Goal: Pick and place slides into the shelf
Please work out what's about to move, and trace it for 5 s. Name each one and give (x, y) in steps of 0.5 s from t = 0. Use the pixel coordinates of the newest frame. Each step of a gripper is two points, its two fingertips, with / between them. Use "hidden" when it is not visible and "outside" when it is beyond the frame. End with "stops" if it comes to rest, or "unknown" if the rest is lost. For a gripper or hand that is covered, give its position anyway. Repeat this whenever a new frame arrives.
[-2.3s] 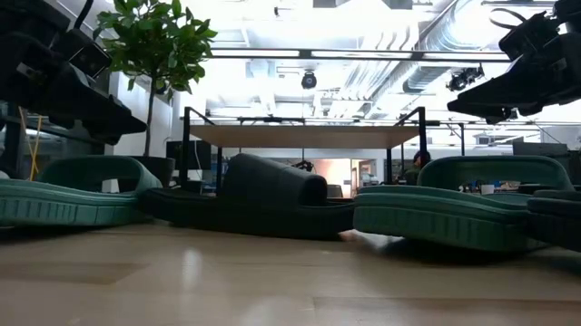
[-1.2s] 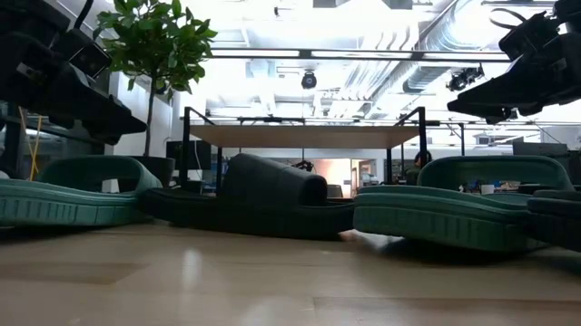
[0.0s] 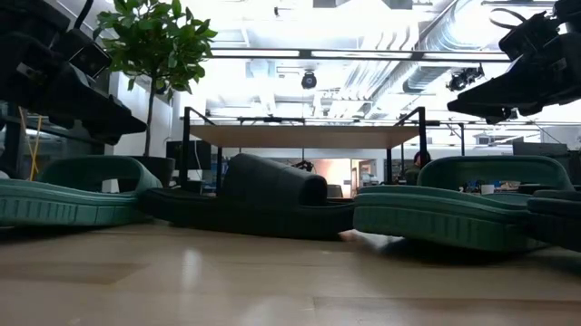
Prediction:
robot's left gripper: (149, 123)/(133, 113) (149, 123)/(133, 112) (150, 121)/(134, 111) (163, 84)/(150, 68) (169, 41)/(158, 20) (182, 28)/(174, 8) (182, 49)/(171, 36) stops
robot's right gripper: (457, 99)/(447, 106) (457, 99)/(447, 106) (457, 99)/(447, 106) (456, 92)/(447, 104) (454, 47)/(445, 61) (445, 21)/(437, 38) (416, 48)/(410, 58) (422, 39)/(417, 44) (429, 47)/(426, 46) (438, 64)/(435, 63) (496, 80)/(483, 81)

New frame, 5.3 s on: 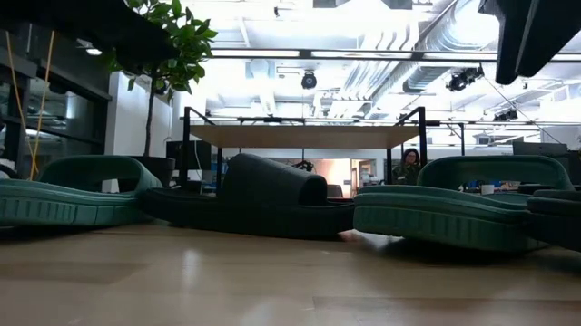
green slide sandal: (465, 205) (465, 205) (465, 205) (465, 205) (465, 205) (465, 205) (465, 205) (464, 201) (465, 200) (468, 194) (449, 144)
robot's left gripper: (186, 50)/(178, 38) (190, 41)/(185, 31) (189, 38)/(184, 27) (189, 40)/(184, 29) (189, 43)/(184, 33) stops
robot's right gripper: (526, 75)/(506, 82) (508, 68)/(481, 75) (453, 79)/(428, 70) (455, 117)/(439, 102) (499, 147)/(486, 129) (480, 152)/(468, 135) (465, 148)/(456, 130) (485, 180)/(476, 159) (481, 175)/(475, 154) (472, 163)/(471, 161) (454, 136)/(454, 136)

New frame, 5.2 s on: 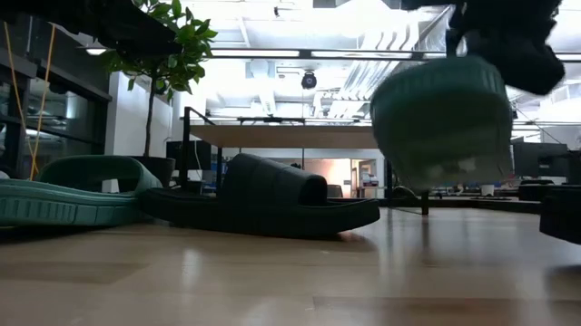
green slide sandal: (442, 124) (430, 85) (418, 45) (407, 16) (397, 26) (385, 45) (371, 78) (375, 95) (381, 99) (384, 100) (391, 104)
robot's left gripper: (188, 46)/(183, 36) (188, 46)/(183, 36) (188, 47)/(184, 38) (188, 47)/(184, 38) (188, 47)/(184, 38) (188, 49)/(185, 40) (191, 57)/(189, 49) (193, 55)/(190, 48) (193, 55)/(190, 48) (194, 52)/(192, 44) (194, 51)/(192, 43)
robot's right gripper: (440, 113)/(440, 113) (423, 71)/(423, 71) (407, 26)/(407, 26) outside (398, 0)/(398, 0) (377, 51)/(377, 51) (365, 74)/(365, 74) (373, 88)/(373, 88) (375, 93)/(375, 93) (377, 95)/(377, 95) (379, 98)/(379, 98)

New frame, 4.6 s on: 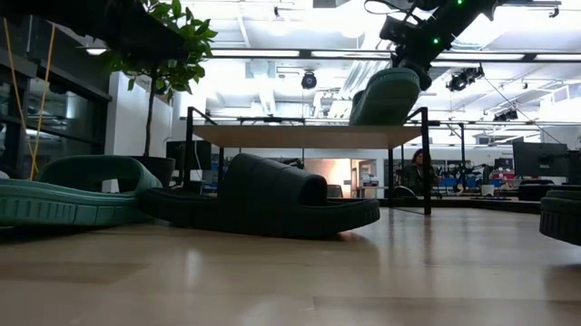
green slide sandal: (385, 101) (392, 104) (399, 108) (407, 112) stops
wooden shelf with black frame: (307, 150) (314, 150) (321, 150) (329, 150) stops
robot's left gripper: (194, 51)/(192, 43) (194, 51)/(192, 43) (194, 51)/(192, 43) (194, 51)/(192, 43) (194, 51)/(192, 43) (194, 51)/(192, 43) (194, 52)/(192, 43) (194, 49)/(191, 39) (189, 32)/(182, 21) (179, 21)/(171, 14) (186, 27)/(177, 28)
robot's right gripper: (377, 95)/(377, 95) (383, 100)/(383, 100) (392, 106)/(392, 103) (398, 106)/(398, 104) (400, 108)/(399, 105) (402, 111)/(402, 102) (397, 104)/(397, 95) (386, 77)/(388, 73) (379, 53)/(382, 58) (381, 48)/(382, 55) (380, 48)/(382, 54)

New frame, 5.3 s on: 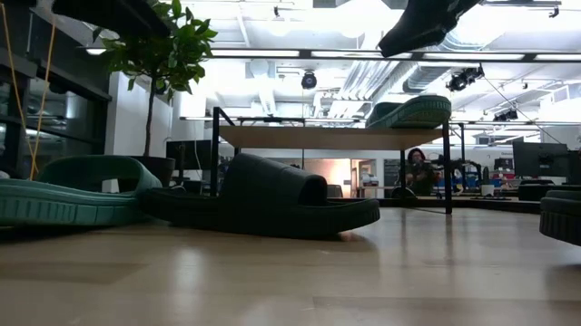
green slide sandal: (77, 194) (77, 194) (77, 194) (77, 194) (77, 194) (77, 194) (77, 194) (77, 194) (78, 189) (79, 176) (79, 163)
robot's left gripper: (175, 33)/(162, 36) (141, 40)/(119, 43) (121, 76)/(92, 82) (107, 96)/(76, 103) (101, 112)/(72, 122) (93, 132)/(65, 146) (106, 139)/(84, 154) (131, 154)/(113, 168) (138, 158)/(123, 175) (135, 162)/(130, 168) (133, 162)/(131, 164)
robot's right gripper: (380, 48)/(382, 55) (377, 37)/(378, 49) (370, 27)/(372, 40) (369, 25)/(370, 38) (367, 22)/(368, 34) stops

